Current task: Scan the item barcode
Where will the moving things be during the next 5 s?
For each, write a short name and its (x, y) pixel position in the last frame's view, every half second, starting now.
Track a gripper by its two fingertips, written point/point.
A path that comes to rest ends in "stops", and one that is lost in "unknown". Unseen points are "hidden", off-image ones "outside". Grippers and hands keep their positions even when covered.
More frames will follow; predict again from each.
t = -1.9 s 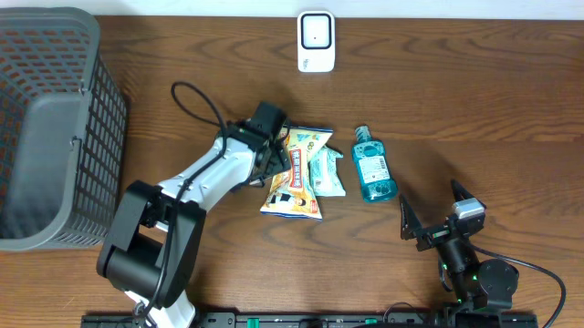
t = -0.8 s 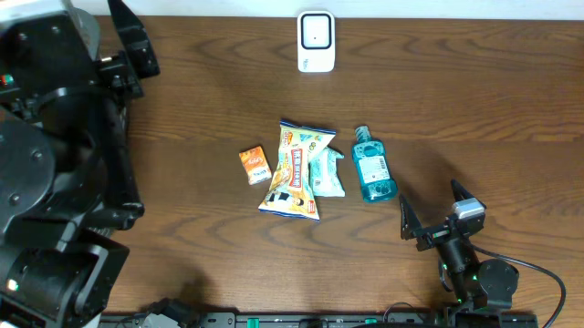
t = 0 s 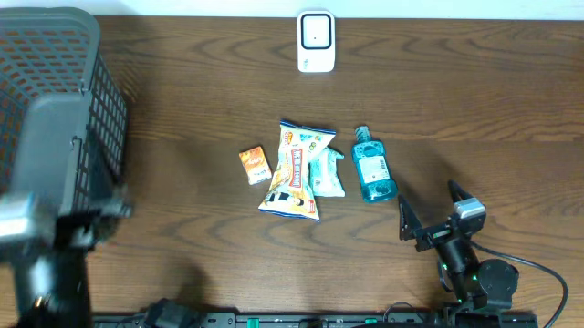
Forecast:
yellow snack bag: (295, 169) (295, 169) (295, 169) (295, 169) (295, 169) (295, 169) (295, 169) (293, 171) (288, 176) (296, 172) (286, 184)
robot's left gripper: outside/(93, 130) outside/(97, 219) (6, 246)/(107, 244) outside/(76, 266) outside/(85, 258) outside/(77, 300) outside/(80, 296) outside/(80, 296) outside/(79, 297) outside/(79, 297) (2, 282)/(101, 269)
robot's right gripper: (403, 194)/(447, 182) (399, 226)/(426, 185) (413, 176)/(440, 137) (364, 120)/(378, 120) (297, 164)/(335, 159) (292, 155)/(330, 154) (283, 169)/(312, 170) (277, 173)/(313, 180) (290, 178)/(290, 178) (297, 175)/(298, 176) (276, 189)/(276, 190)

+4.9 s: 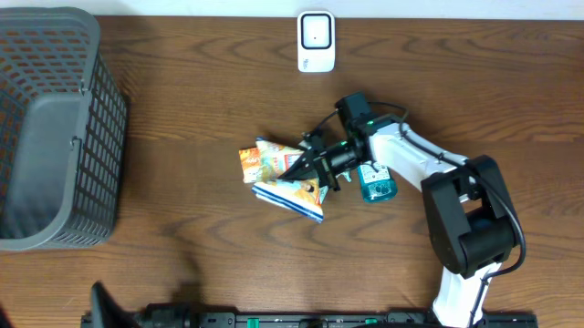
yellow snack bag: (288, 179) (276, 204) (272, 201) (308, 175) (344, 149) (380, 122) (369, 101) (329, 125) (315, 153) (324, 150) (316, 111)
robot's left gripper: outside/(92, 284) (70, 216)/(144, 209) (91, 204)/(157, 198) (108, 202)/(167, 195) (127, 197)/(179, 190) (143, 191)/(189, 183) stops
robot's right gripper: (281, 183)/(281, 183) (269, 208)/(269, 209) (269, 207)/(270, 208) (283, 189)/(284, 189) (350, 131)/(350, 132) (373, 127)/(373, 128) (374, 88)/(374, 88) (308, 148)/(308, 148) (286, 163)/(286, 162) (300, 137)/(300, 137) (313, 117)/(313, 117)

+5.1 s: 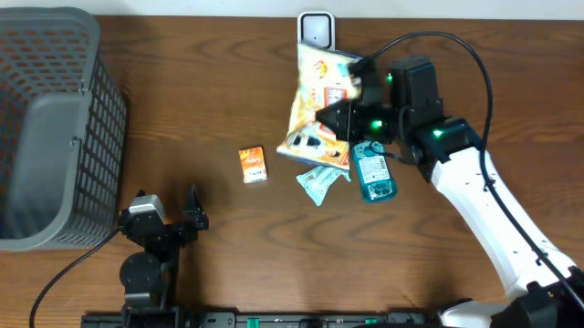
yellow snack bag: (321, 107) (306, 71) (310, 45) (391, 59) (472, 72) (531, 157) (524, 164) (520, 169) hidden (520, 169) (520, 169)
robot's right gripper: (322, 112)/(322, 112) (308, 72)/(308, 72) (294, 46)/(294, 46) (301, 75)/(301, 76) (453, 65)/(453, 65) (547, 154)/(547, 154) (503, 132)/(518, 171) (429, 93)/(454, 126) (404, 133)/(458, 147) (348, 170)/(385, 180) (324, 171)/(347, 187)

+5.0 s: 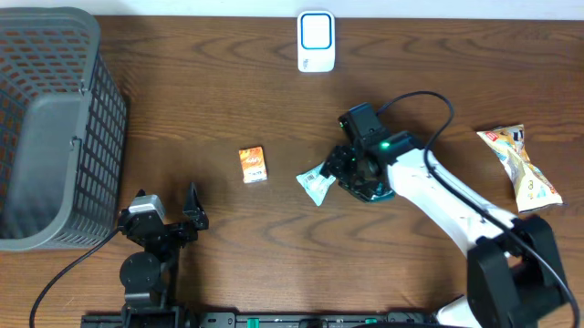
light teal wipes packet: (325, 176) (325, 176) (325, 176) (325, 176) (326, 176) (326, 173) (325, 169) (339, 186) (360, 123) (364, 54) (329, 16)
robot's right gripper: (324, 171)/(347, 187) (324, 173)/(330, 178) (325, 173)/(327, 174) (327, 166)/(345, 177) (331, 168)/(333, 170) (328, 166)/(328, 166) (323, 162)/(323, 162) (339, 180)/(339, 179) (377, 134)/(377, 134) (370, 29)/(371, 29) (322, 7)/(322, 6)

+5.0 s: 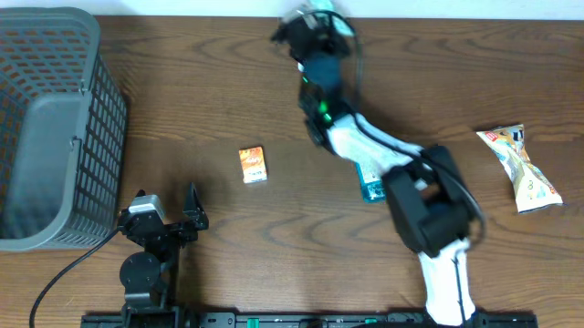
light teal wipes packet: (329, 16) (308, 23) (320, 24) (405, 35) (503, 90) (562, 128) stops
robot's right gripper: (322, 7)/(322, 6) (302, 23)/(303, 23) (318, 20)/(318, 20) (404, 31)/(404, 31) (533, 69)/(543, 66) (504, 35)/(524, 38) outside (394, 51)/(444, 10) (344, 121)/(385, 111) (360, 141)/(405, 133) (357, 156)/(399, 145)

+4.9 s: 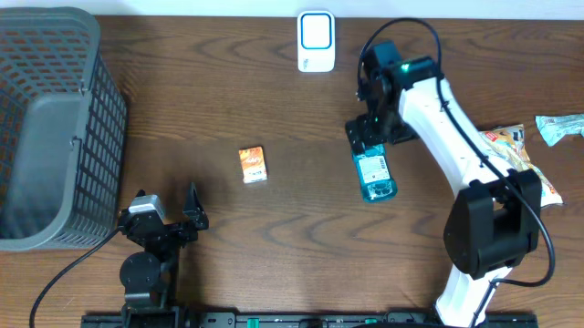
blue mouthwash bottle: (372, 167) (372, 167) (372, 167) (371, 155) (358, 144) (324, 128) (297, 113) (310, 121) (328, 128) (324, 131) (321, 135)
robot's right gripper: (358, 149)/(400, 138) (349, 140)/(389, 130) (348, 139)/(374, 132) (360, 141)/(368, 139) (355, 105)/(363, 104) (312, 108)/(321, 105) (287, 96)/(296, 93) (320, 111)/(329, 113) (339, 112)/(347, 117) (330, 118)/(338, 124) (326, 116)/(342, 127)

